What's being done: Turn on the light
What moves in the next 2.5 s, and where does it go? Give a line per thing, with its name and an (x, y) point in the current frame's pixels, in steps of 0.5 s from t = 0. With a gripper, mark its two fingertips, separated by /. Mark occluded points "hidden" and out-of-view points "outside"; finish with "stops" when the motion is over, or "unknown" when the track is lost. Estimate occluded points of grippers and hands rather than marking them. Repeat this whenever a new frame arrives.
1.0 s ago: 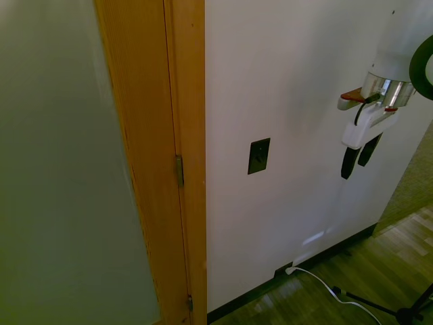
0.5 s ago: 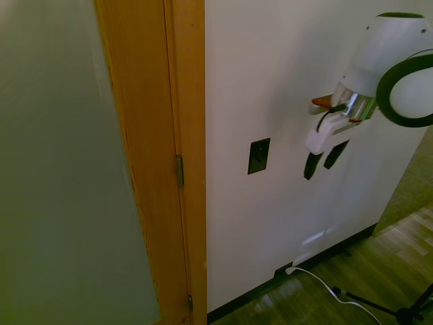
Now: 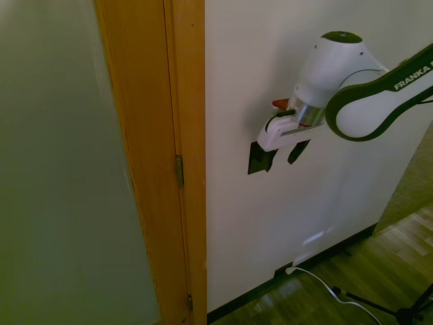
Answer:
robot gripper: (267, 171)/(290, 164) (255, 167)/(276, 161) (257, 165)/(268, 162) (260, 163)/(264, 162) (259, 162)/(263, 161) (269, 160)/(272, 160)

